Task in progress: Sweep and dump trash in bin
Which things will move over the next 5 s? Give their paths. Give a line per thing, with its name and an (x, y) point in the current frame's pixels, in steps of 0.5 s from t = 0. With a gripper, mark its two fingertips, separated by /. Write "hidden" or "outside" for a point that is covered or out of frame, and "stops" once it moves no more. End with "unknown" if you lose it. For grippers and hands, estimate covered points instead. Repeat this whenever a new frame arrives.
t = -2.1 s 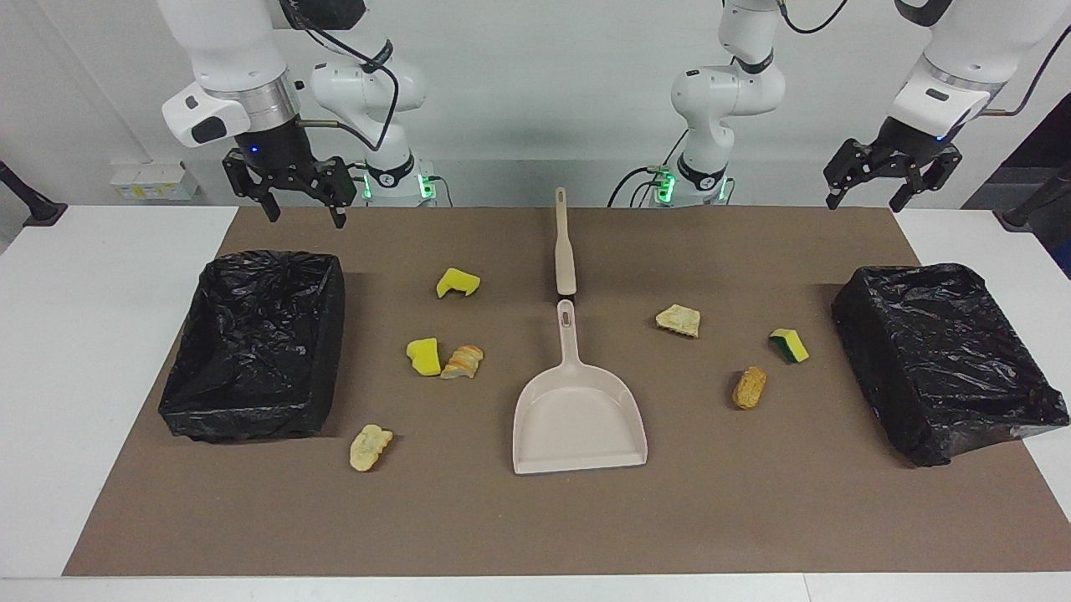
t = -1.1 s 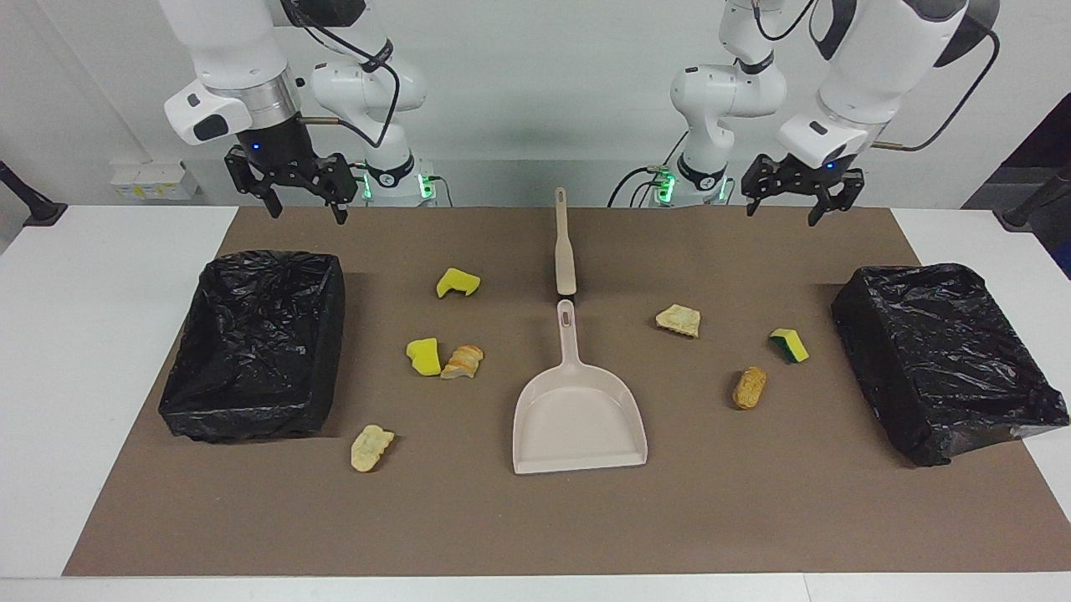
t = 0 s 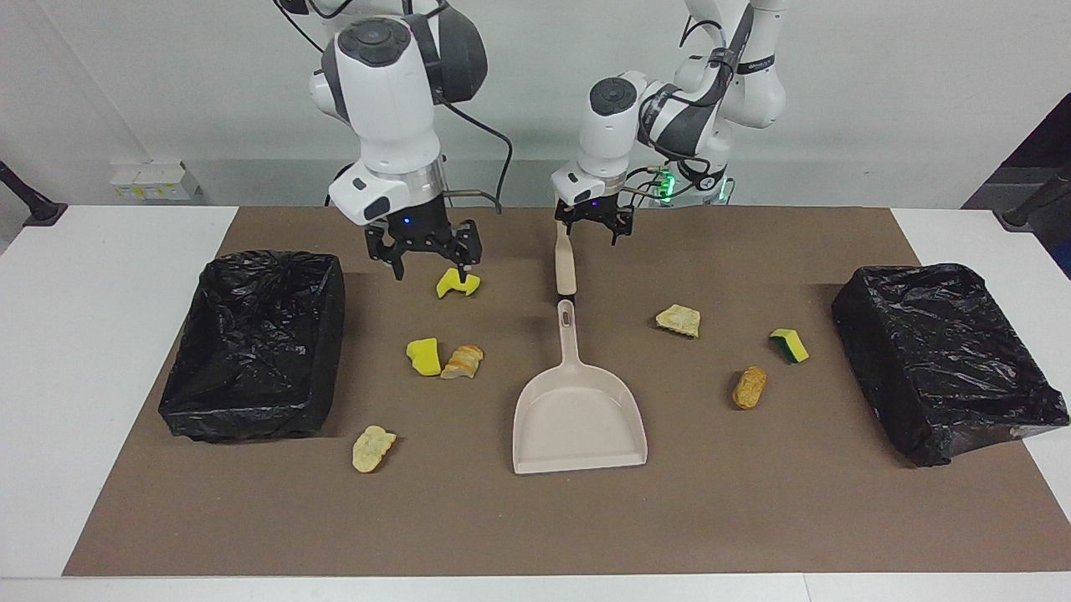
beige dustpan: (577, 410) (577, 410) (577, 410) (578, 409) (579, 408) (576, 408) (557, 394) (535, 373) (530, 365) (538, 365) (542, 364)
beige hand brush: (564, 249) (564, 249) hidden hidden hidden hidden (594, 269) (686, 299) (784, 324) (811, 337) (765, 347)
yellow-green sponge piece: (788, 344) (788, 344) (788, 344) (788, 344) (788, 344) (788, 344) (788, 344) (788, 344) (788, 344) (776, 346) (745, 350)
robot's left gripper: (570, 234)/(612, 243) (541, 221)/(579, 231) (544, 219)/(577, 228) (546, 222)/(574, 230) (547, 221)/(569, 227) (567, 226)/(577, 229) (632, 243)/(644, 244) (728, 271)/(741, 271) (809, 283)/(822, 283) (787, 292)/(799, 292) (743, 298)/(756, 298)
robot's right gripper: (402, 276)/(460, 279) (508, 325)/(561, 325) (552, 351)/(598, 349) (549, 353)/(595, 351) (562, 356)/(579, 355) (528, 346)/(544, 340) (486, 336)/(498, 325) (467, 350)/(470, 336) (475, 359)/(475, 344) (489, 366)/(489, 351) (488, 363)/(487, 349)

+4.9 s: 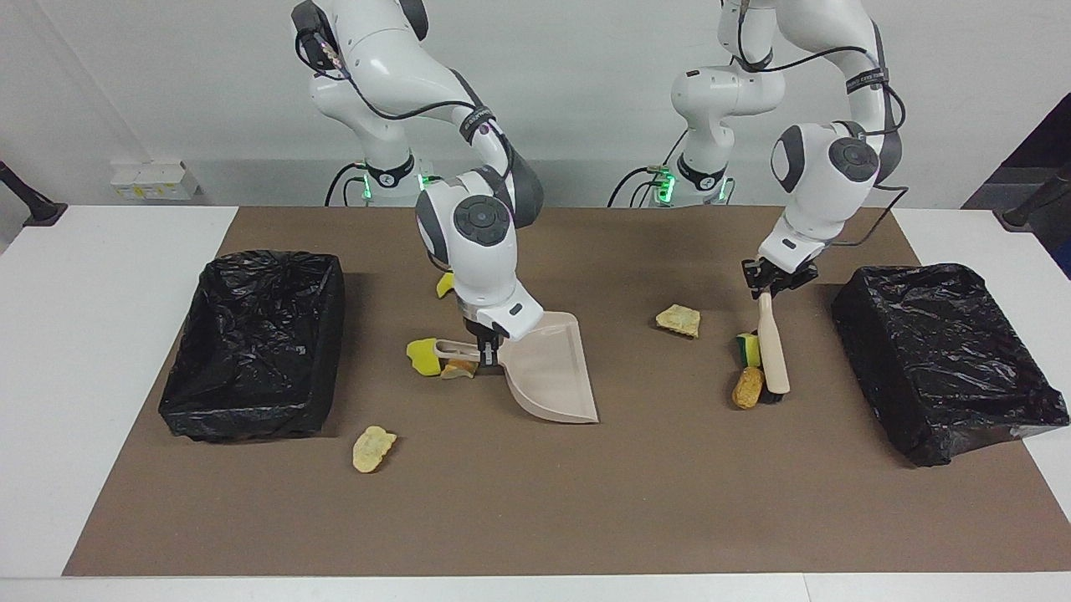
beige hand brush: (771, 346) (741, 350) (696, 356) (619, 340) (565, 304) (617, 301) (695, 296) (698, 296) (666, 313) (651, 322) (614, 315)
pale bread chunk: (678, 319) (678, 319) (678, 319) (678, 319) (678, 319) (678, 319) (678, 319) (671, 323) (645, 345) (631, 356) (569, 343)
yellow-green sponge piece: (751, 350) (721, 352) (676, 356) (599, 345) (545, 312) (595, 308) (668, 304) (676, 306) (643, 325) (628, 334) (572, 319)
golden-brown nugget: (748, 388) (721, 388) (676, 393) (600, 384) (569, 378) (571, 378) (573, 379) (574, 380) (574, 380) (574, 380) (557, 371)
robot's left gripper: (755, 297)/(767, 298) (702, 305)/(714, 306) (640, 307)/(651, 309) (572, 280)/(582, 283) (558, 258)/(568, 262) (625, 255)/(636, 257) (688, 254)/(699, 254) (675, 252)/(686, 249) (633, 280)/(643, 277) (576, 277)/(587, 278) (572, 265)/(583, 265)

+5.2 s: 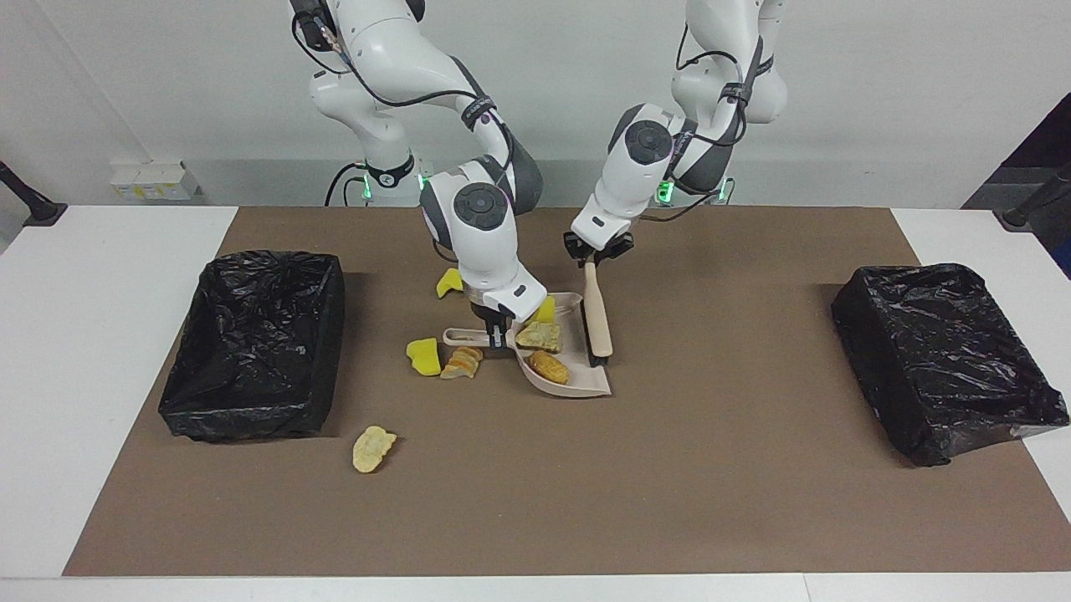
beige dustpan: (552, 346) (529, 351) (500, 346) (292, 330) (240, 325) (221, 320) (224, 311) (219, 303) (246, 310) (332, 332) (428, 363)
beige hand brush: (596, 311) (633, 300) (623, 280) (596, 246) stops
pale bread chunk: (537, 336) (516, 344) (485, 338) (289, 319) (237, 311) (226, 305) (269, 309) (307, 313) hidden hidden (310, 314)
yellow-green sponge piece: (544, 311) (523, 316) (495, 310) (310, 292) (270, 291) (264, 291) (287, 292) (306, 293) hidden hidden (305, 294)
golden-brown nugget: (547, 366) (521, 376) (487, 371) (269, 356) (213, 348) (203, 342) (257, 346) (302, 350) hidden hidden (300, 351)
robot's left gripper: (595, 266)/(607, 266) (614, 255)/(626, 253) (583, 210)/(594, 209) (582, 215)/(592, 215) (575, 223)/(613, 219) (643, 271)/(686, 273) (708, 287)/(758, 291) (768, 284)/(822, 287) (822, 247)/(877, 247) (814, 219)/(871, 221) (815, 218)/(871, 220)
robot's right gripper: (501, 350)/(499, 337) (470, 359)/(469, 345) (354, 335)/(357, 320) (209, 326)/(217, 311) (147, 304)/(158, 290) (150, 291)/(160, 277) (168, 274)/(178, 260) (133, 250)/(143, 237) (156, 247)/(169, 235) (276, 273)/(293, 264) (419, 316)/(438, 311)

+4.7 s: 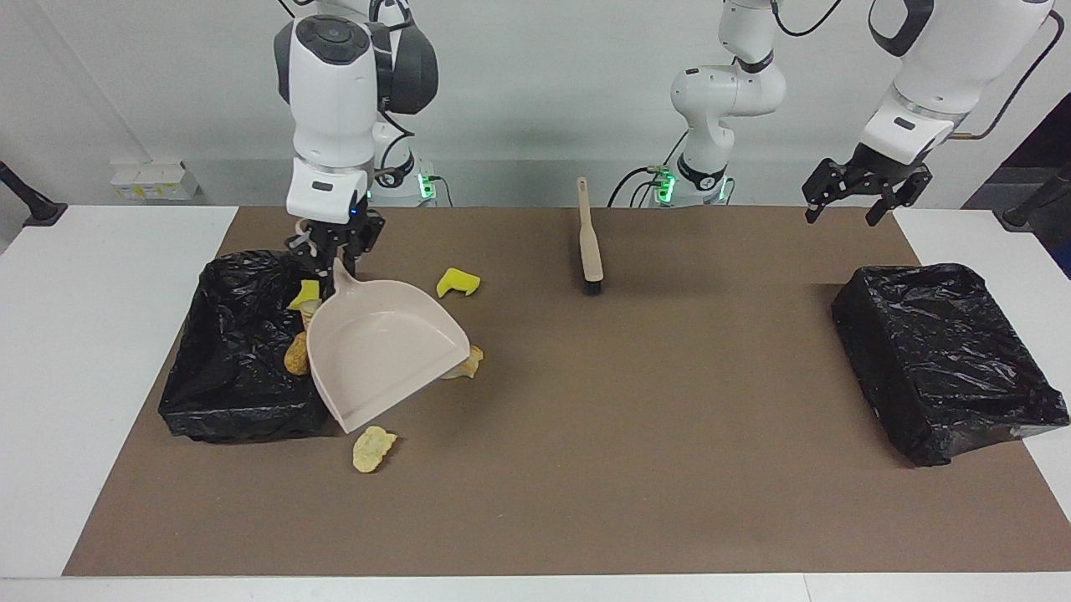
beige dustpan: (380, 343) (474, 382) (563, 407) (603, 396) (610, 387) (611, 386) (611, 386) (611, 386) (611, 386) (611, 386) (597, 388)
robot's left gripper: (814, 219)/(870, 221) (815, 218)/(871, 220) (812, 218)/(868, 221) (810, 219)/(866, 222) (808, 229)/(864, 232) (781, 268)/(837, 274) (709, 313)/(761, 323) (608, 314)/(654, 323) (585, 312)/(627, 319) (595, 316)/(616, 320) (598, 316)/(613, 319)
robot's right gripper: (342, 287)/(360, 280) (480, 336)/(499, 334) (578, 345)/(594, 345) (601, 332)/(617, 331) (598, 332)/(614, 331) (582, 323)/(626, 322) (488, 302)/(544, 306) (372, 256)/(432, 263) (349, 208)/(410, 217) (332, 215)/(392, 220) (329, 212)/(390, 216)

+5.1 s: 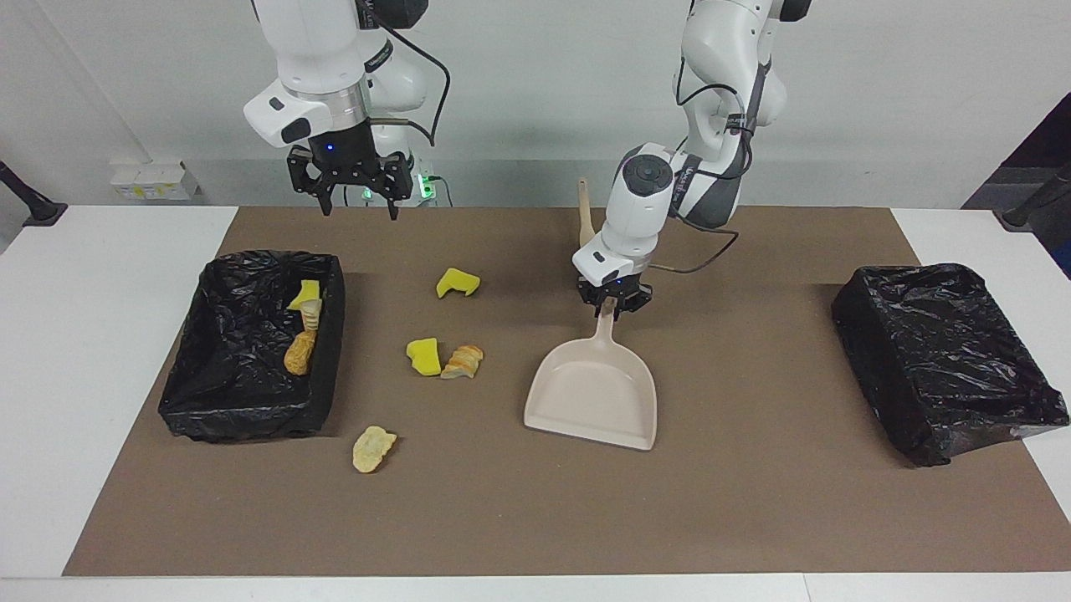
beige dustpan: (594, 388) (604, 392) (659, 415) (689, 402) (699, 377) (702, 352) (696, 353) (696, 354) (689, 355) (653, 355) (606, 351)
beige hand brush: (589, 242) (589, 242) (589, 242) (589, 242) (589, 242) (589, 242) (589, 245) (589, 255) (558, 270) (458, 306) (393, 369)
robot's left gripper: (598, 316)/(614, 319) (647, 329)/(663, 335) (712, 345)/(728, 355) (756, 344)/(768, 358) (790, 335)/(796, 350) (772, 338)/(776, 352) (772, 342)/(775, 356) (773, 342)/(776, 357) (766, 340)/(770, 355) (703, 334)/(707, 348) (658, 323)/(662, 337)
robot's right gripper: (328, 212)/(389, 216) (321, 213)/(382, 217) (388, 202)/(446, 200) (512, 174)/(562, 175) (566, 183)/(607, 182) (560, 199)/(595, 197) (569, 206)/(591, 205) (584, 217)/(594, 217) (530, 230)/(542, 231) (429, 277)/(442, 279) (353, 350)/(367, 350)

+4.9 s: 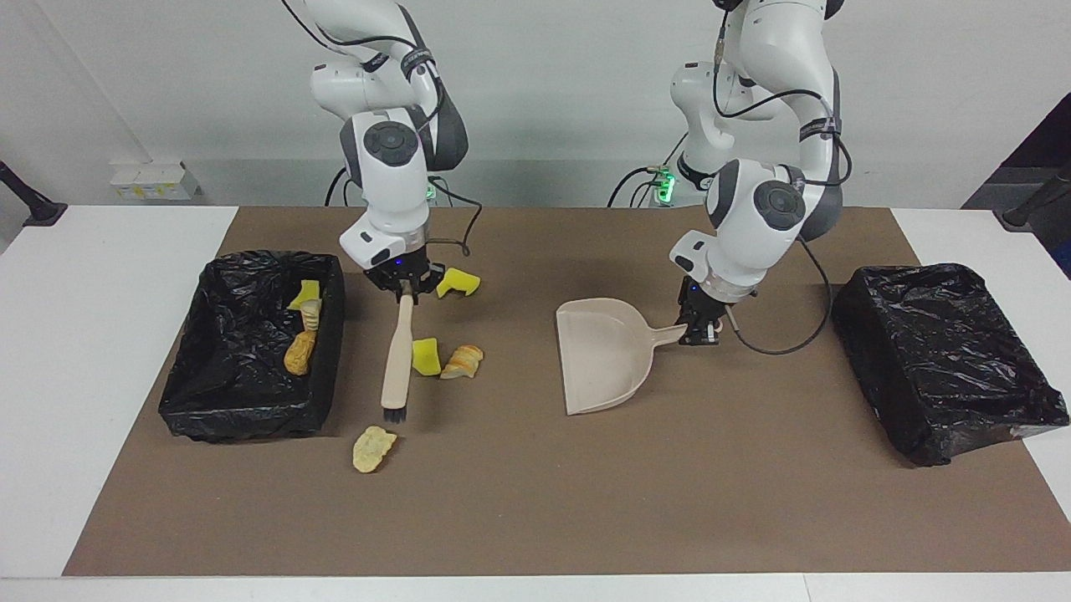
beige dustpan: (609, 351) (593, 349) (584, 348) (583, 350) (579, 350) (571, 351) (565, 347) (563, 345) (566, 343) (576, 343) (585, 345)
beige hand brush: (398, 360) (375, 403) (402, 414) (484, 380) (502, 350) (445, 332) (393, 339) (445, 329) (509, 303) (520, 297) (492, 320)
pale oval bread slice: (372, 447) (367, 448) (402, 433) (485, 398) (525, 379) (519, 379) (518, 378) (521, 381) (519, 380) (525, 380) (535, 383)
yellow sponge piece: (423, 356) (423, 356) (423, 356) (423, 356) (423, 356) (423, 356) (430, 356) (470, 352) (539, 336) (570, 331) (579, 333)
croissant piece: (462, 361) (462, 361) (462, 361) (465, 361) (470, 360) (470, 360) (474, 359) (498, 358) (545, 358) (571, 358) (583, 360)
robot's left gripper: (663, 325)/(667, 339) (653, 321)/(657, 335) (652, 322)/(657, 335) (652, 321)/(657, 335) (641, 319)/(647, 333) (639, 319)/(644, 333) (631, 316)/(636, 330) (629, 314)/(634, 328) (632, 315)/(637, 329) (638, 315)/(644, 329) (652, 313)/(658, 327)
robot's right gripper: (367, 335)/(381, 335) (340, 370)/(354, 369) (380, 357)/(394, 356) (480, 320)/(492, 318) (500, 269)/(513, 268) (422, 288)/(435, 289) (396, 284)/(408, 285) (465, 274)/(477, 272) (511, 248)/(522, 247) (506, 250)/(518, 248) (478, 265)/(491, 262)

